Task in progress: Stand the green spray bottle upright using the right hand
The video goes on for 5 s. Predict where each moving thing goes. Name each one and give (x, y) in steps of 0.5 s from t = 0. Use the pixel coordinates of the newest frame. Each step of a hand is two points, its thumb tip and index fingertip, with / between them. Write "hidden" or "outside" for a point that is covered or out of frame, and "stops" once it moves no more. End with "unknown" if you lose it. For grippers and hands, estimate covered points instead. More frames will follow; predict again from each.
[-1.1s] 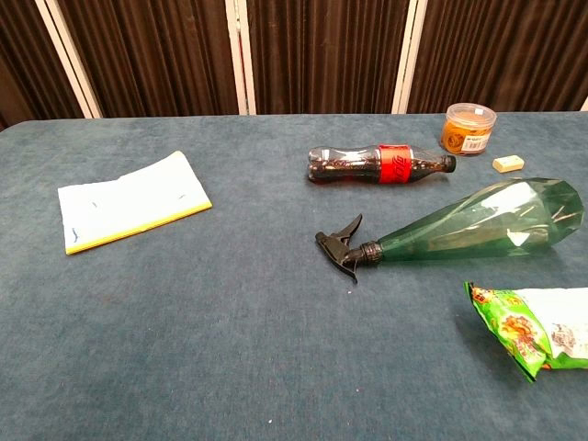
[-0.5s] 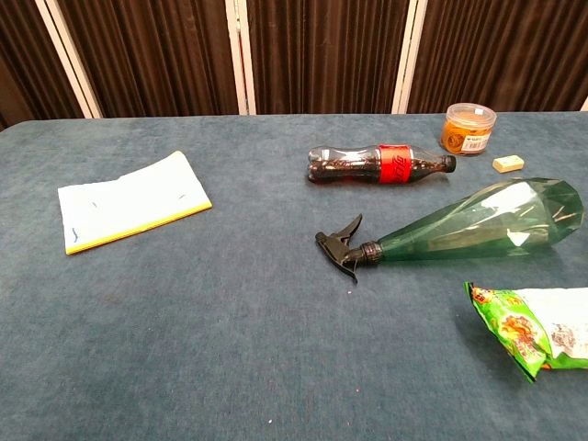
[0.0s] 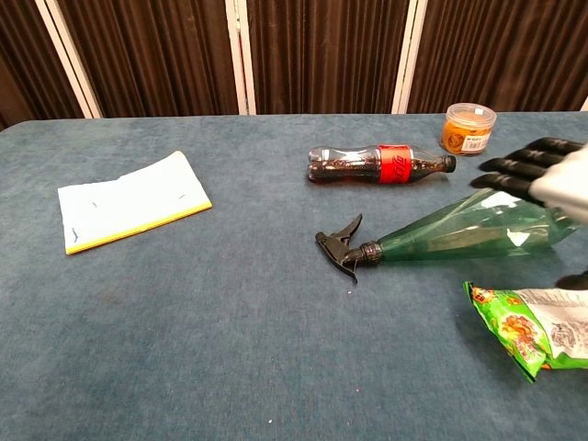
green spray bottle: (472, 228) (472, 228) (472, 228) (470, 226) (459, 210) (441, 165) (439, 134) (471, 115) (487, 106) (485, 110) (467, 164)
white and black robot right hand: (557, 283)/(471, 184) (504, 276)/(415, 196) (504, 262)/(424, 198) (495, 260)/(429, 205) (468, 247)/(416, 188) (437, 211)/(405, 132) (420, 187)/(410, 130) (459, 100)/(457, 85) (471, 97)/(438, 81) (469, 112)/(440, 77) (473, 156)/(449, 104)

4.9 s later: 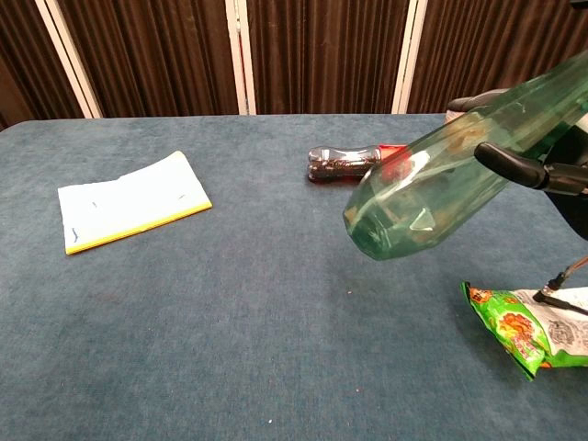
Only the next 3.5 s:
green spray bottle: (469, 151) (458, 215) (450, 204) (427, 181) (380, 165) (377, 166) (388, 168) (394, 169)
white and black robot right hand: (476, 150)/(448, 106) (462, 183)/(452, 97) (439, 167)/(424, 76) (397, 183)/(381, 99) (391, 168)/(386, 70) (426, 169)/(413, 68) (524, 182)/(501, 76) outside

